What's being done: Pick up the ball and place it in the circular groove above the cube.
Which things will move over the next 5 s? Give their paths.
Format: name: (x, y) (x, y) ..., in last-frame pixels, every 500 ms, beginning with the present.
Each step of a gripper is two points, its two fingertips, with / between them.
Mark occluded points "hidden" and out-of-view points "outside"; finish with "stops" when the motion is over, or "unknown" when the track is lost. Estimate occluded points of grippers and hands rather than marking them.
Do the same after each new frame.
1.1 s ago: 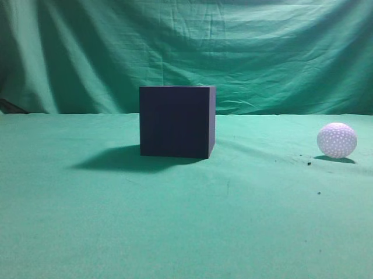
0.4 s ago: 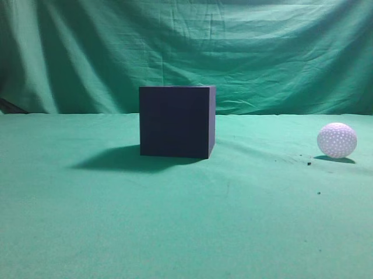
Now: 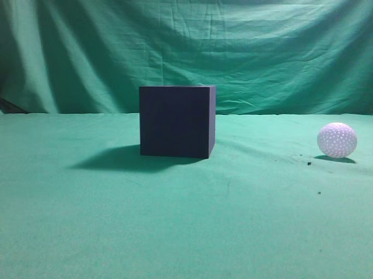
white dimpled ball: (337, 140) (337, 140) (337, 140) (337, 140) (337, 140) (337, 140) (293, 75) (208, 52) (183, 76) (181, 86) (181, 87)
robot's right gripper: outside outside outside outside (318, 121)/(356, 114) (305, 149)/(342, 143) (295, 104)/(317, 102) (179, 53)/(201, 55) (167, 74)/(188, 75) (163, 54)/(199, 55) outside

